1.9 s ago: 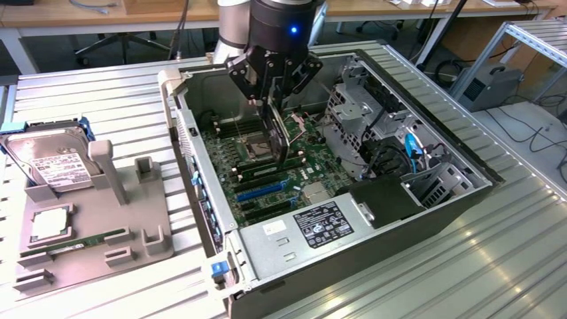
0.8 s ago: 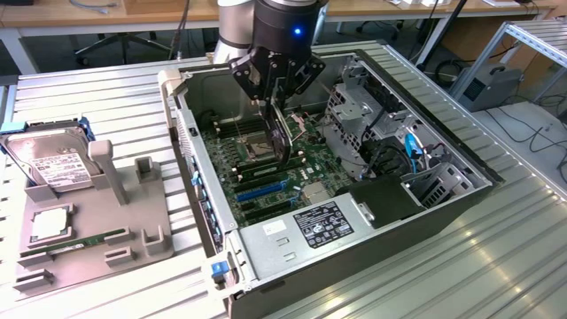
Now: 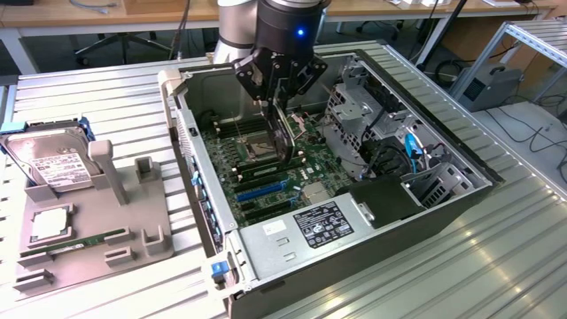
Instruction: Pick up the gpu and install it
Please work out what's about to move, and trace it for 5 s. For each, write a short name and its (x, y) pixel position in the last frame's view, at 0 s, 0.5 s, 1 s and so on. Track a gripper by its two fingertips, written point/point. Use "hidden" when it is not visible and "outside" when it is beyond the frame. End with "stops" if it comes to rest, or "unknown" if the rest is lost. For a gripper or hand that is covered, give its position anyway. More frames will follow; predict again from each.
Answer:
gripper: (279, 114)/(269, 115) (280, 114)/(270, 115) (281, 114)/(271, 115) (282, 114)/(272, 116) (283, 114)/(273, 116) (285, 114)/(275, 116) (286, 115)/(276, 116) (287, 115)/(277, 116) (288, 115)/(278, 117) (290, 115)/(280, 116) (293, 115)/(283, 116)

